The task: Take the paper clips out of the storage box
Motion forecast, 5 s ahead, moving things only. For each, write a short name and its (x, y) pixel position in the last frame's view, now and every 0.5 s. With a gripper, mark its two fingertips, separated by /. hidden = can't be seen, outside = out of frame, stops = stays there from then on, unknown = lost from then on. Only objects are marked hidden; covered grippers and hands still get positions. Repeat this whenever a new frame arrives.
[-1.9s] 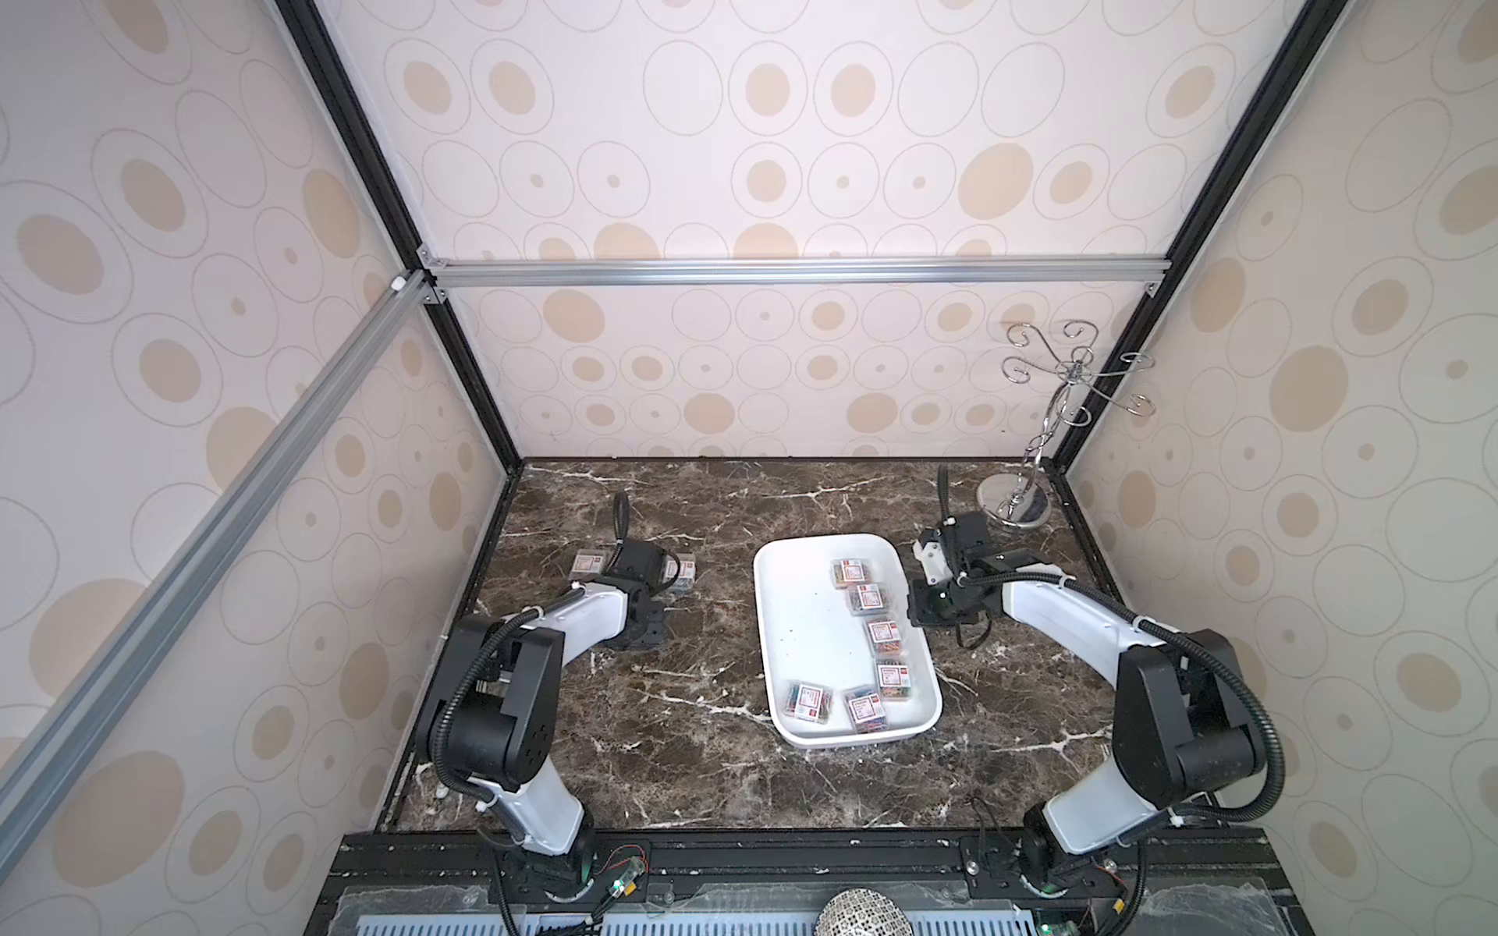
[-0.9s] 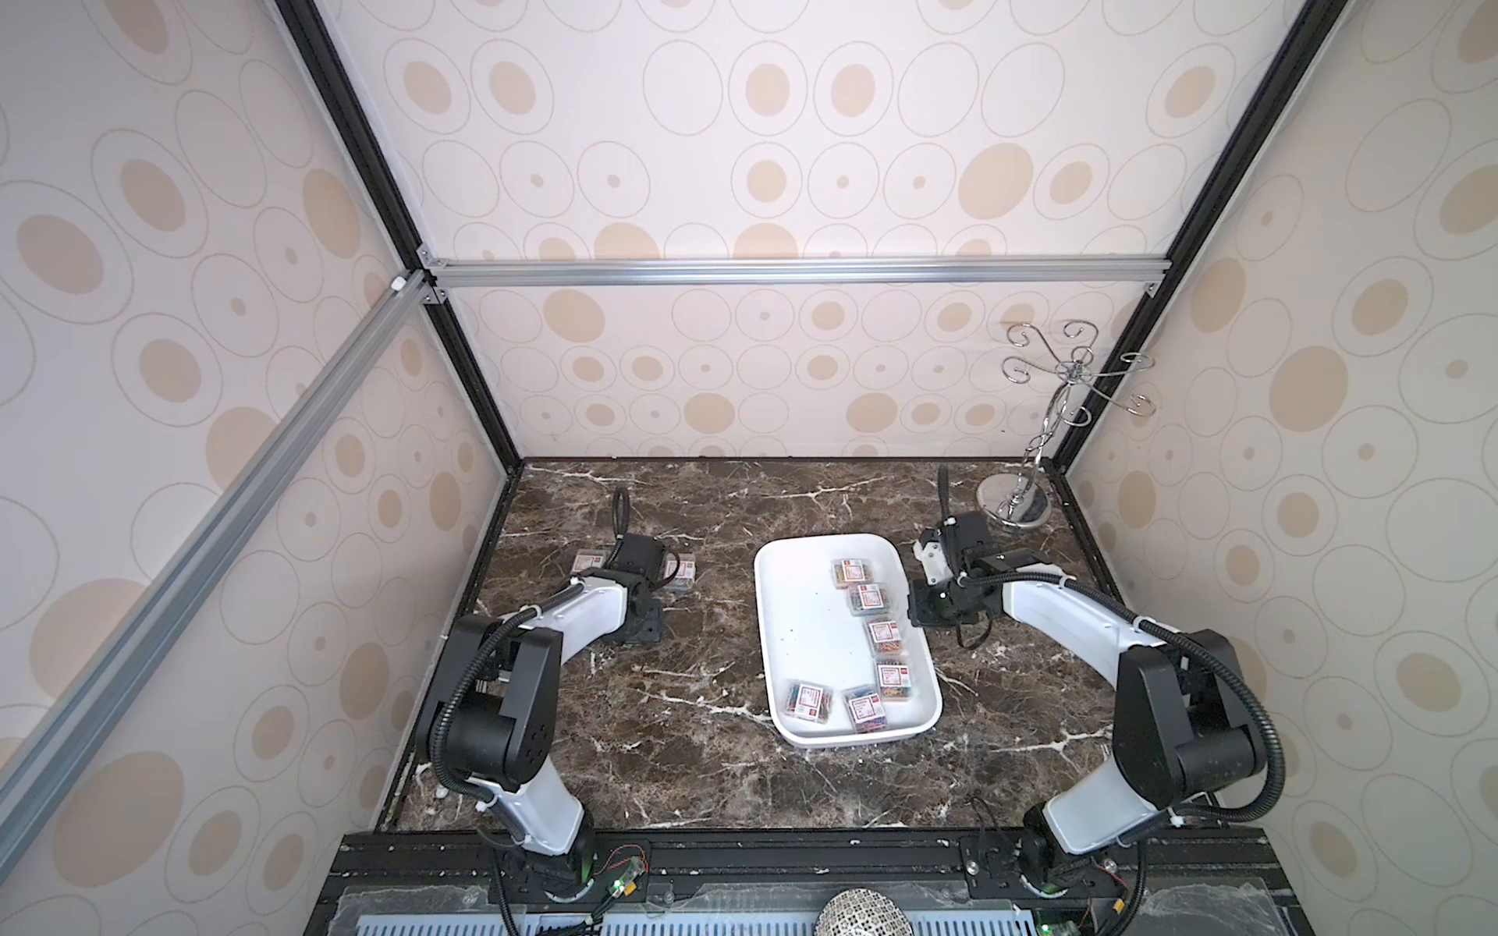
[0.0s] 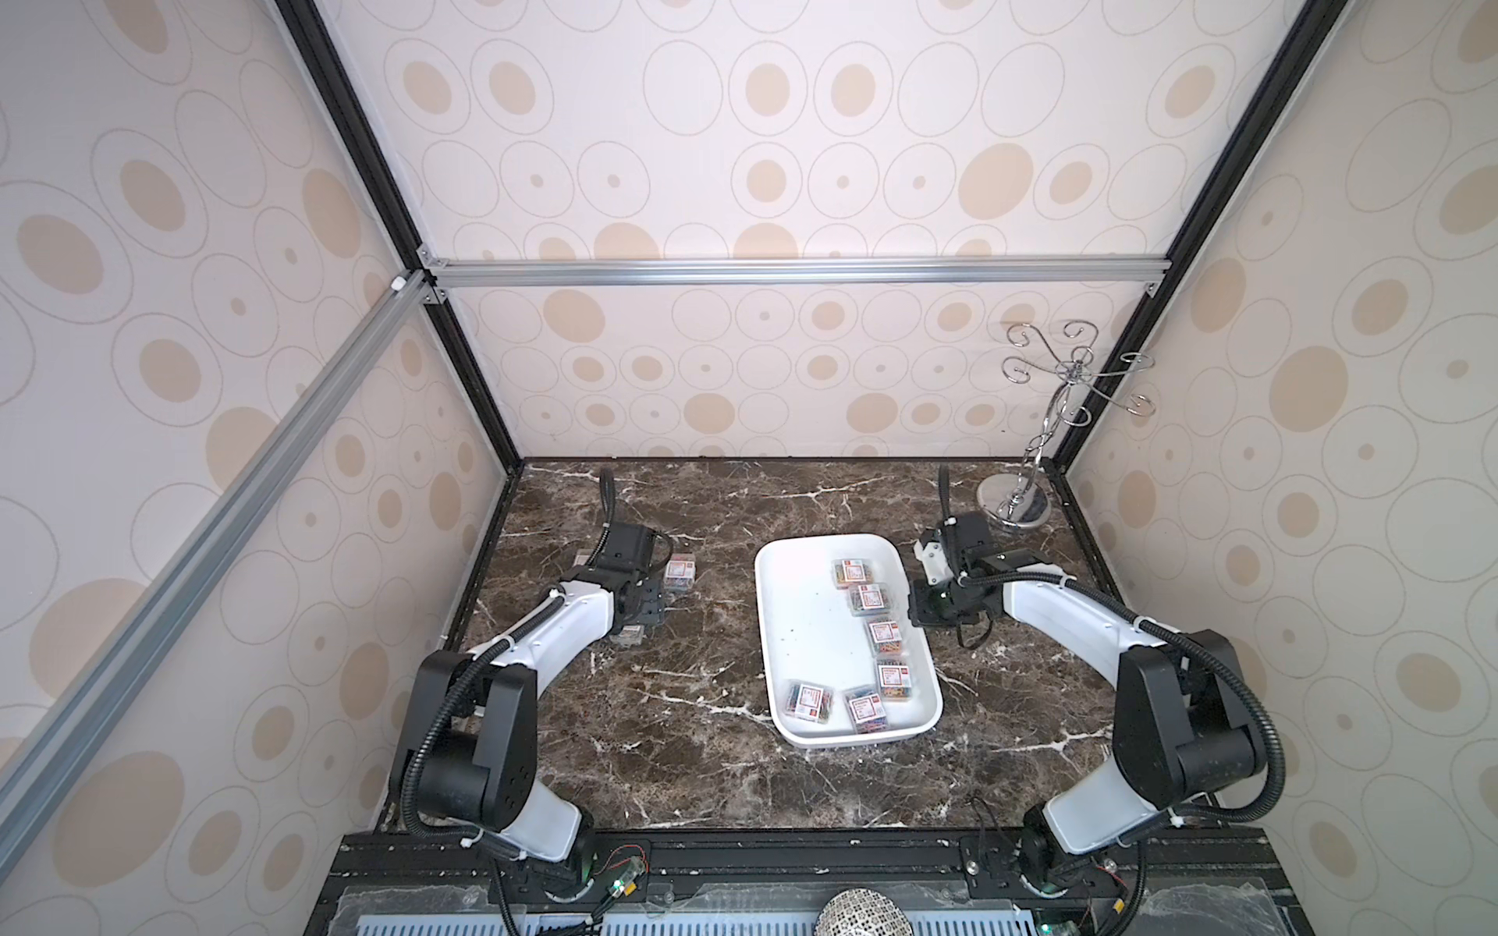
left gripper: (608, 608)/(653, 611) (616, 597)/(662, 599) (653, 601)/(697, 604) (679, 604)/(724, 609) (713, 608)/(757, 616) (779, 618)/(823, 628) (846, 628)/(888, 641) (866, 641)/(906, 651) stops

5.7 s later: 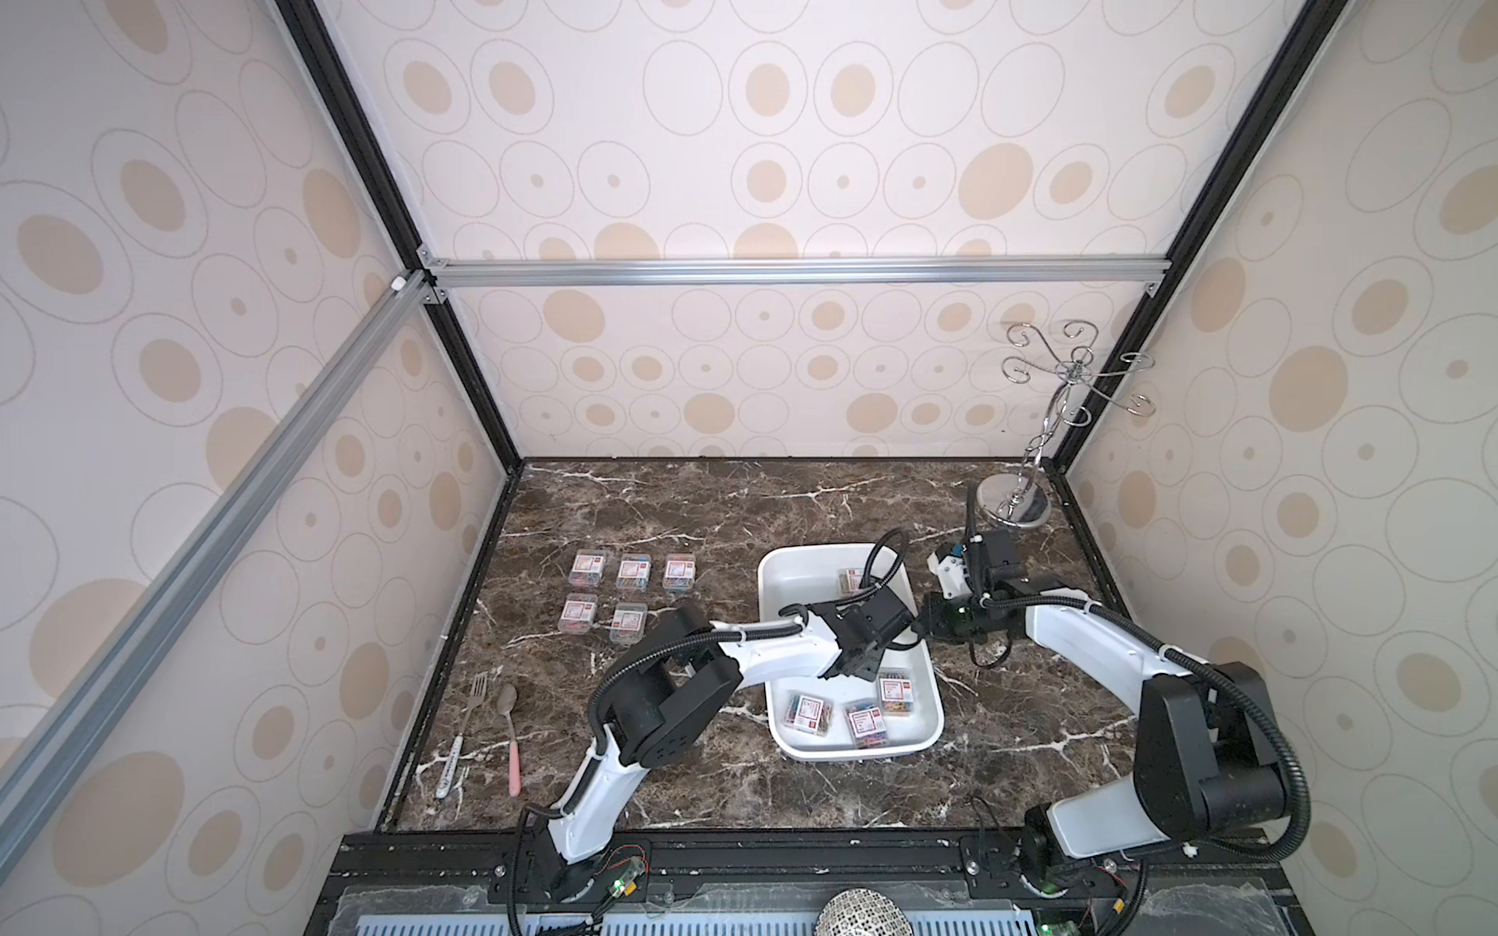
left gripper: (859, 639)/(890, 653) (859, 639)/(890, 653) (859, 631)/(891, 645) (859, 627)/(892, 641) (838, 604)/(871, 618) (786, 592)/(819, 604) (714, 602)/(749, 612) (688, 611)/(723, 619) (672, 620)/(709, 626) (660, 627)/(697, 632) (659, 626)/(697, 630)

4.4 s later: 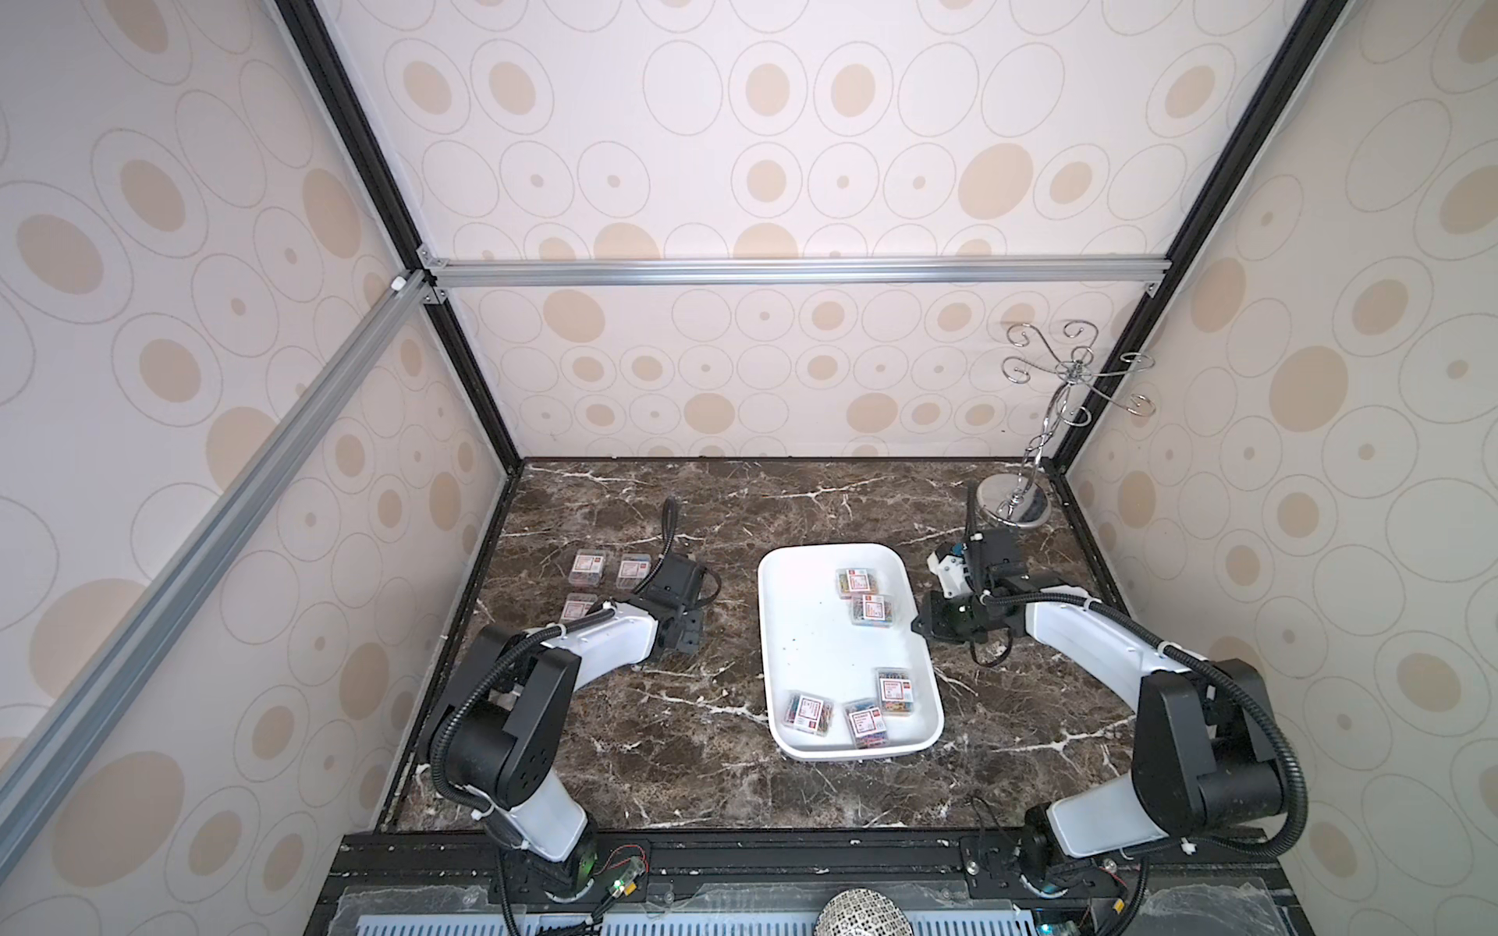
left gripper: (660, 627)/(697, 632) (659, 626)/(697, 631) (657, 625)/(698, 629) (655, 625)/(700, 629) (655, 625)/(700, 629) (656, 624)/(702, 629) (657, 623)/(703, 628) (660, 616)/(706, 622) (674, 604)/(720, 611) (711, 602)/(757, 610) (761, 603)/(805, 613)

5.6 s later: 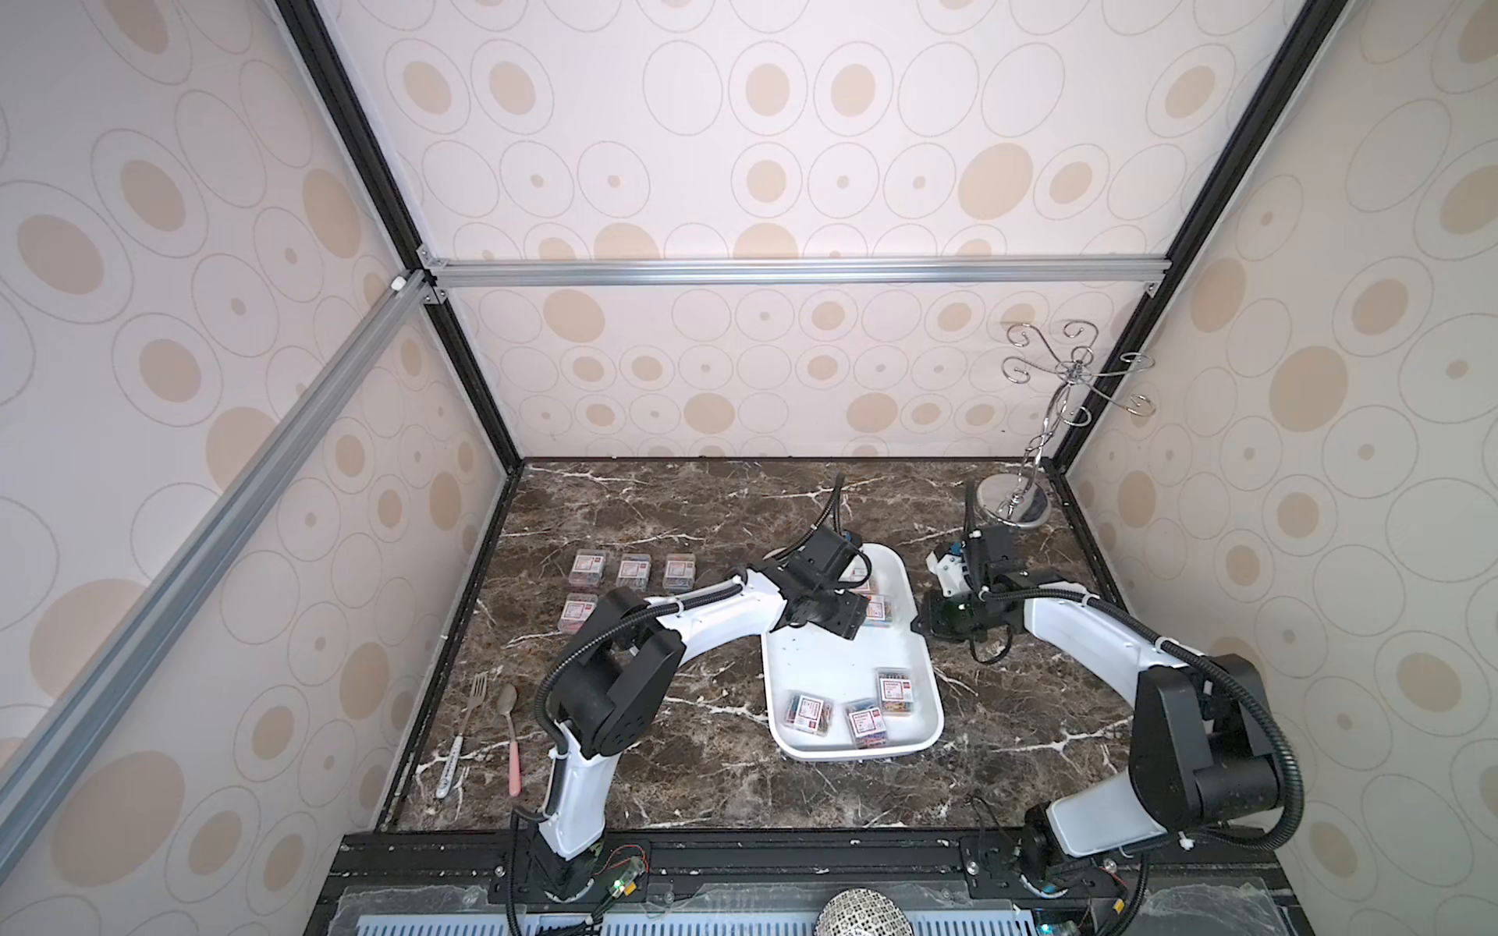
left gripper: (822, 604)/(864, 618) (843, 606)/(885, 622) (851, 609)/(892, 625) (857, 613)/(896, 629) (863, 615)/(902, 632) stops

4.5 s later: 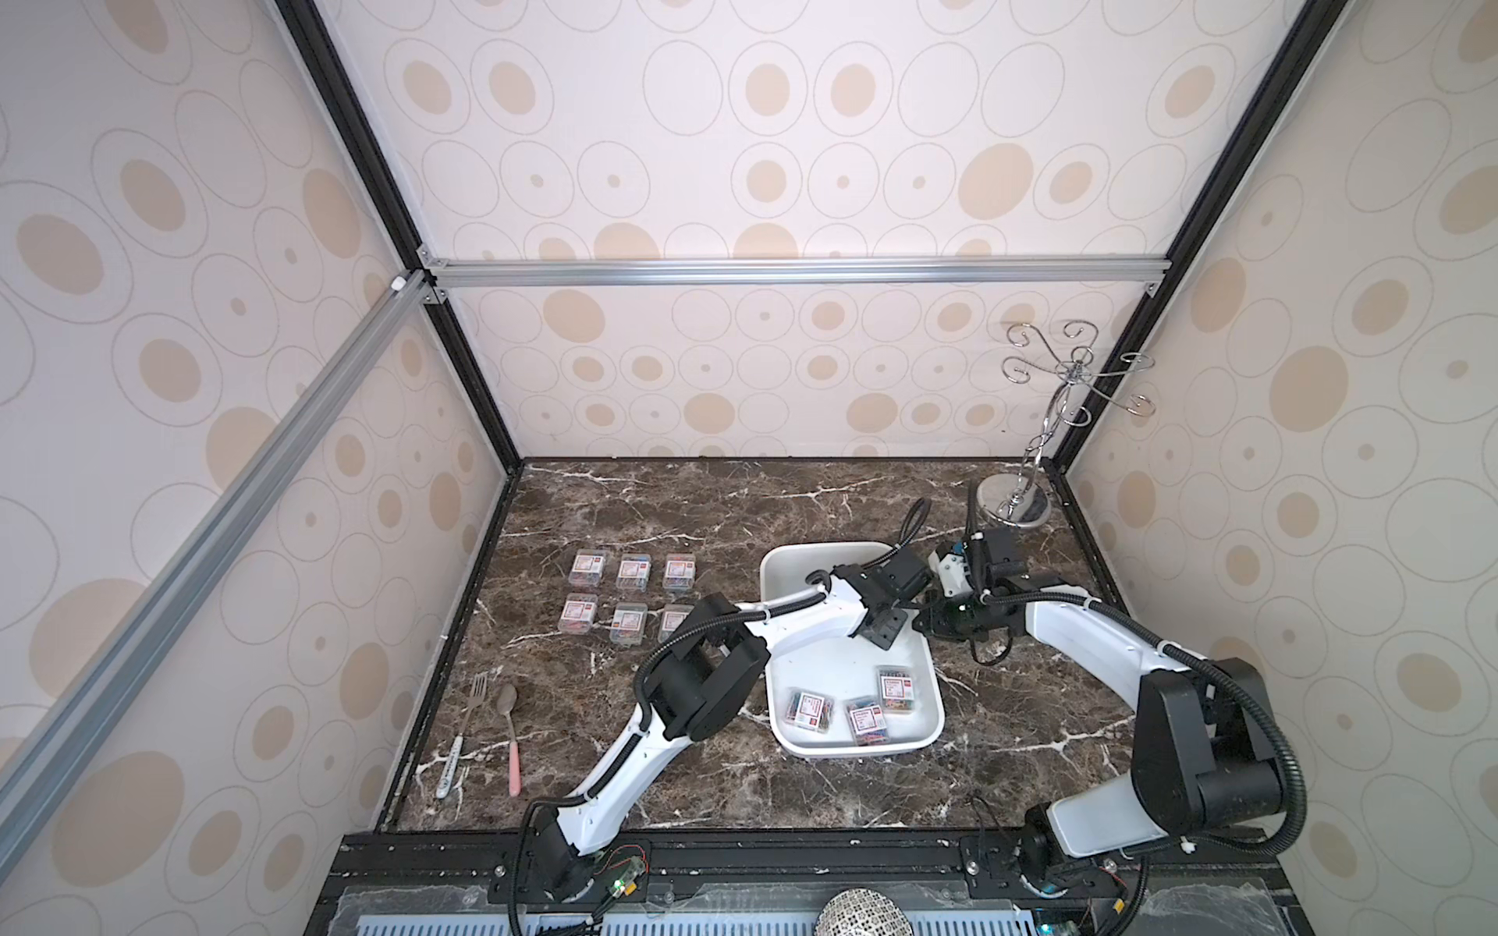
left gripper: (871, 608)/(903, 625) (871, 608)/(903, 625) (868, 604)/(901, 620) (849, 588)/(882, 603) (820, 568)/(853, 582) (778, 543)/(813, 555) (737, 523)/(772, 532) (705, 510)/(741, 517) (687, 512)/(722, 516) (670, 520)/(706, 523) (667, 527)/(702, 530)

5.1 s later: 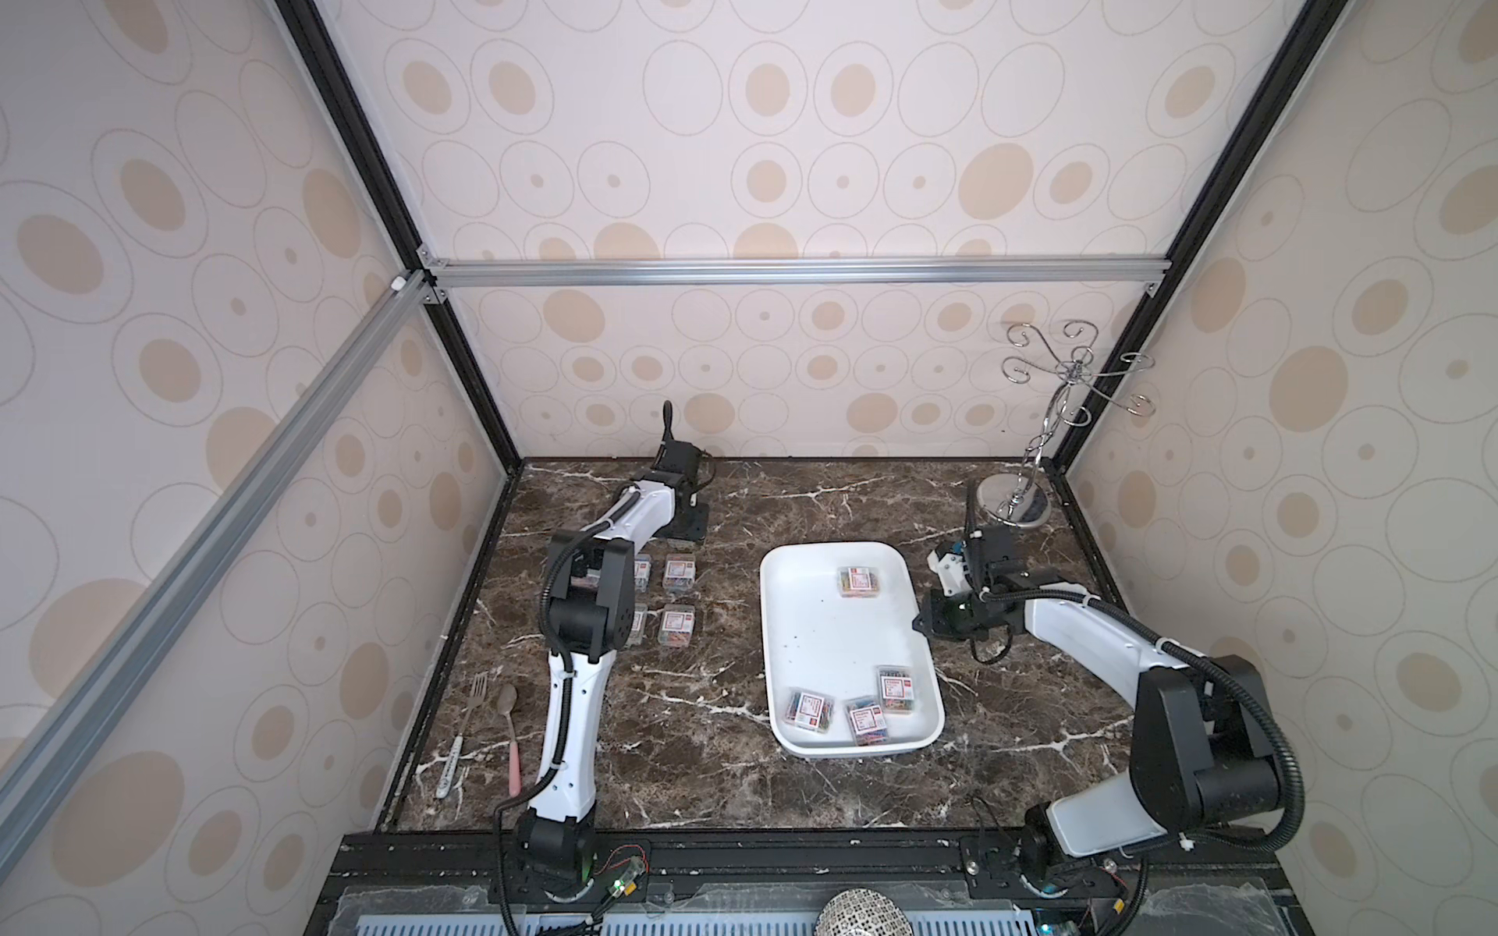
left gripper: (667, 529)/(702, 531) (665, 529)/(705, 531) (664, 512)/(705, 514) (663, 495)/(705, 497) (656, 501)/(699, 503) (669, 519)/(714, 523) (714, 543)/(759, 551) (752, 558)/(797, 568) (782, 569)/(826, 581) (799, 577)/(842, 590) (817, 585)/(859, 599)

